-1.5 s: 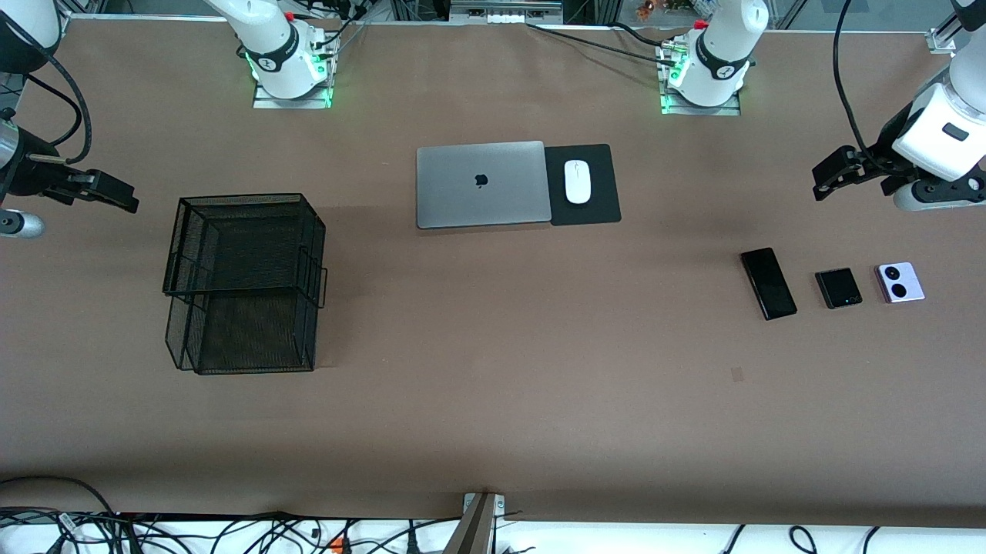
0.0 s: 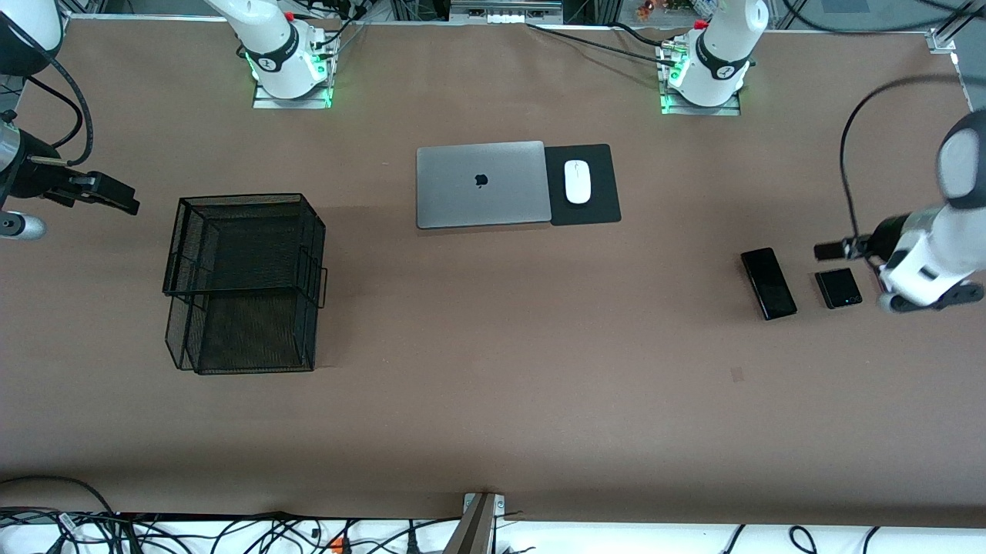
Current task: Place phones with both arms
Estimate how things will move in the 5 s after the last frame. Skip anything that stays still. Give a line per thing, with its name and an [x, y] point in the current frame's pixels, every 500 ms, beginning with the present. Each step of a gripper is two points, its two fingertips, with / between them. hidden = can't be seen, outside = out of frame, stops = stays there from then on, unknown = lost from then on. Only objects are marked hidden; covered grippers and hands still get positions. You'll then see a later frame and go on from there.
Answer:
long black smartphone: [769, 283] [769, 283] [769, 283] [768, 283] [753, 288] [716, 302] [678, 316] hidden hidden hidden [533, 303]
robot's left gripper: [817, 251]/[868, 243] [774, 300]/[817, 294] [753, 297]/[793, 292] [755, 291]/[792, 284] [752, 289]/[781, 283] [756, 296]/[787, 291] [672, 320]/[708, 317] [555, 309]/[589, 311] [518, 299]/[550, 304] [510, 304]/[549, 310] [568, 307]/[614, 310]
robot's right gripper: [76, 202]/[134, 210] [75, 203]/[133, 210] [75, 203]/[134, 211] [76, 203]/[134, 211] [76, 203]/[134, 211] [76, 204]/[134, 211] [77, 205]/[135, 212] [78, 206]/[136, 213] [82, 208]/[139, 216] [90, 210]/[147, 217] [127, 229]/[183, 233]

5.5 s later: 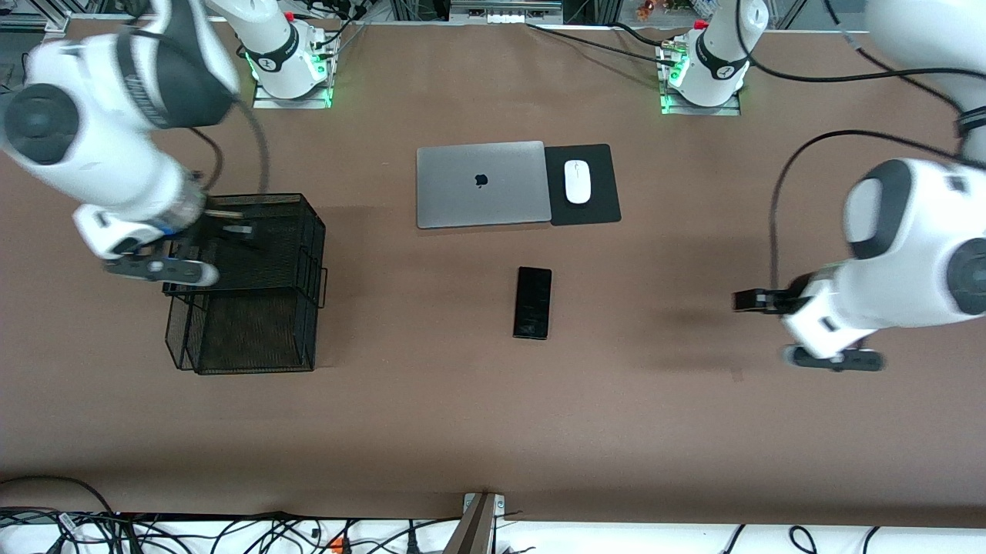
long black smartphone: [533, 303] [533, 303] [533, 303] [533, 303] [533, 303] [533, 303] [533, 303] [530, 304] [520, 306] [488, 305] [385, 293]
robot's left gripper: [741, 305]/[792, 309] [853, 293]/[911, 288] [855, 277]/[917, 272] [855, 271]/[917, 266] [841, 266]/[903, 263] [845, 265]/[908, 262] [845, 265]/[908, 262] [845, 265]/[908, 261] [846, 262]/[909, 259] [843, 243]/[905, 239] [878, 256]/[934, 247]
robot's right gripper: [211, 245]/[265, 253] [370, 255]/[418, 268] [472, 270]/[515, 283] [491, 284]/[531, 295] [506, 290]/[546, 296] [512, 292]/[551, 297] [512, 294]/[551, 297] [515, 297]/[547, 299] [509, 297]/[543, 301] [467, 294]/[506, 298] [360, 283]/[402, 286]

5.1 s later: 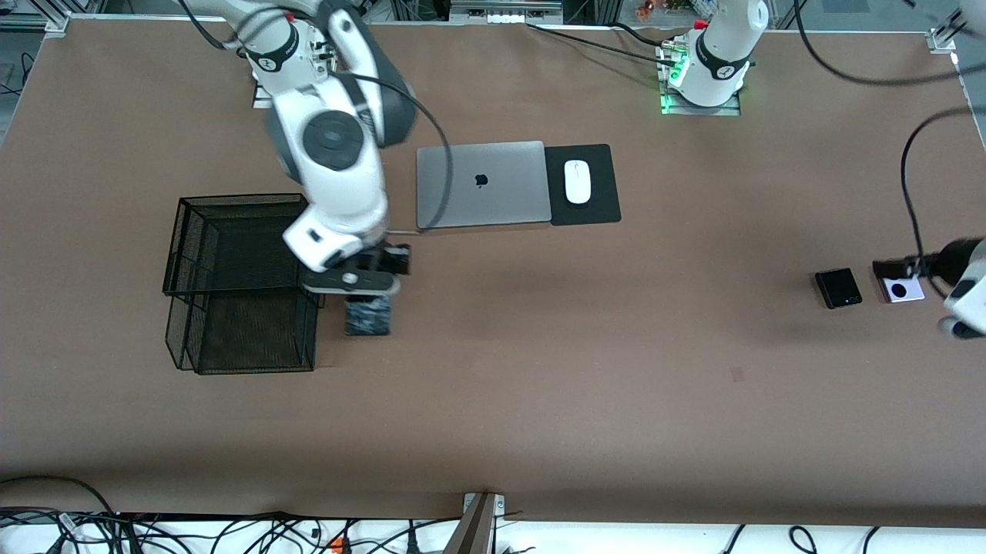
long black smartphone: [370, 291] [265, 244] [249, 224] [242, 226] [251, 242] [260, 245] [268, 246] stops
small black folded phone: [838, 288] [838, 288] [838, 288] [837, 289] [838, 291] [736, 296] [635, 302] hidden hidden hidden [528, 314]
robot's left gripper: [875, 268]/[930, 260] [841, 299]/[884, 293] [818, 286]/[857, 280] [819, 288]/[850, 283] [819, 288]/[852, 284] [769, 300]/[806, 304] [609, 298]/[645, 300] [516, 305]/[548, 309] [510, 308]/[549, 313] [613, 299]/[659, 296] [753, 306]/[798, 293]
robot's right gripper: [344, 277]/[387, 280] [243, 228]/[285, 230] [228, 210]/[265, 212] [222, 210]/[259, 213] [230, 228]/[267, 232] [250, 234]/[286, 237] [250, 234]/[288, 238] [220, 227]/[268, 232] [191, 219]/[243, 226] [270, 232]/[319, 245] [404, 258]/[445, 277]

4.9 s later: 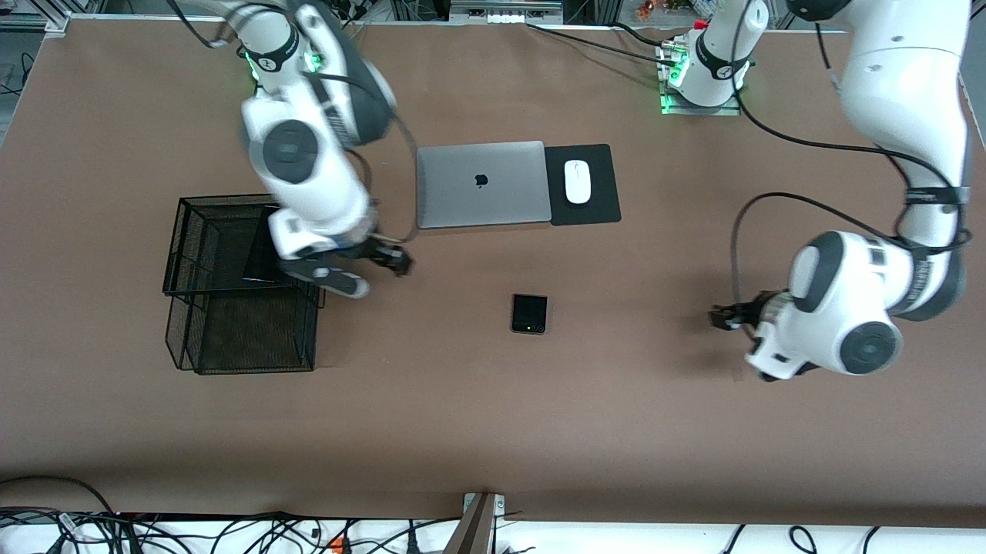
small black folded phone: [528, 314] [528, 314] [528, 314] [528, 314] [528, 314] [528, 314] [528, 314] [528, 314] [527, 317] [519, 310] [441, 299]
robot's left gripper: [720, 308]/[764, 294] [812, 299]/[857, 286] [887, 282]/[928, 268] [887, 275]/[926, 263] [879, 281]/[919, 276] [882, 287]/[921, 281] [886, 287]/[927, 282] [882, 289]/[920, 285] [885, 290]/[919, 286] [890, 284]/[925, 281] [903, 269]/[944, 268]
robot's right gripper: [356, 257]/[400, 274] [479, 265]/[515, 287] [504, 281]/[539, 299] [511, 294]/[549, 307] [508, 305]/[547, 313] [505, 308]/[544, 316] [510, 306]/[549, 312] [512, 305]/[550, 311] [513, 308]/[546, 313] [503, 302]/[538, 308] [432, 292]/[472, 296]

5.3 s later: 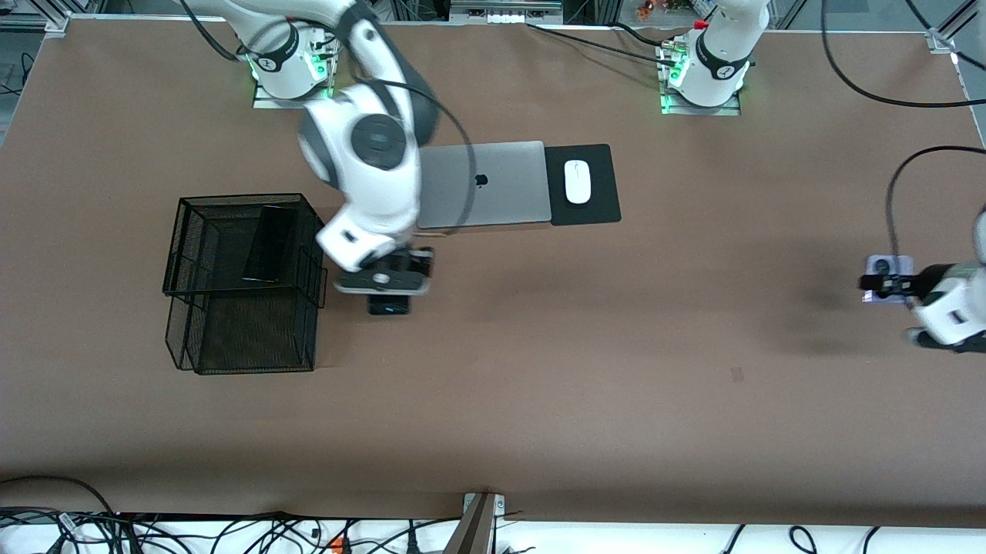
small black folded phone: [390, 292] [259, 256] [208, 233] [208, 240] [214, 247] stops
lilac folded phone: [889, 279] [696, 294] [572, 301] [520, 294] stops
robot's left gripper: [858, 283]/[901, 287] [670, 295]/[707, 302] [551, 305]/[586, 307] [500, 297]/[533, 299] [495, 299]/[533, 302] [564, 298]/[610, 297] [726, 297]/[779, 294] [830, 270]/[891, 267] [876, 208]/[940, 203] [875, 195]/[938, 189] [863, 195]/[926, 191]
robot's right gripper: [362, 281]/[404, 283] [229, 242]/[273, 240] [179, 230]/[219, 227] [181, 239]/[220, 238] [185, 239]/[229, 240] [172, 243]/[220, 243] [285, 252]/[333, 260] [417, 263]/[457, 284] [477, 282]/[514, 303] [491, 288]/[530, 302] [499, 291]/[541, 296]

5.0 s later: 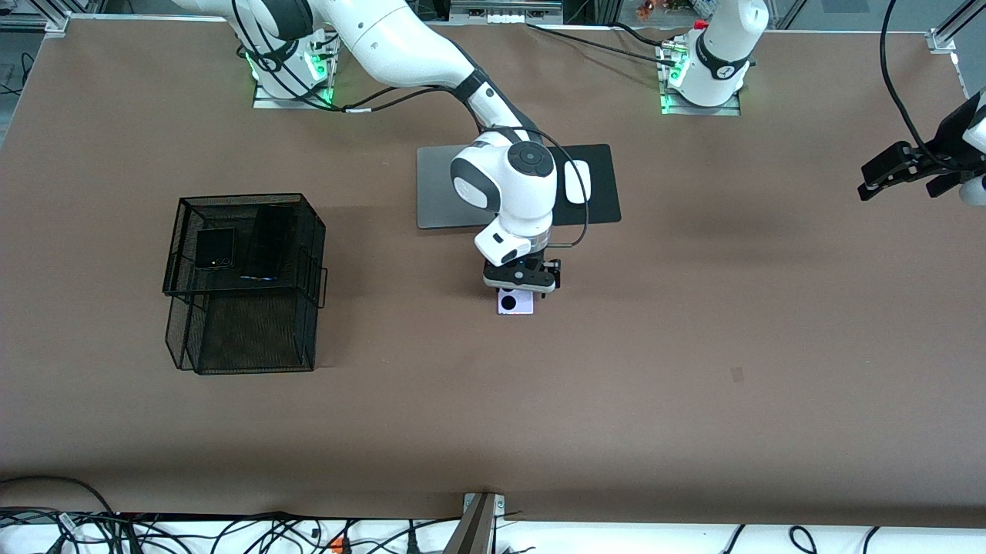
lilac folded phone: [515, 295] [515, 295] [515, 295] [515, 295] [515, 295] [509, 291] [493, 282] [383, 295] [264, 309] [244, 329] [253, 342]
robot's right gripper: [499, 291]/[541, 296] [497, 299]/[538, 300] [496, 302]/[536, 303] [494, 302]/[533, 303] [497, 303]/[532, 304] [494, 299]/[528, 301] [455, 293]/[495, 295] [358, 303]/[402, 300] [221, 313]/[266, 303] [224, 333]/[263, 326] [244, 346]/[280, 341]

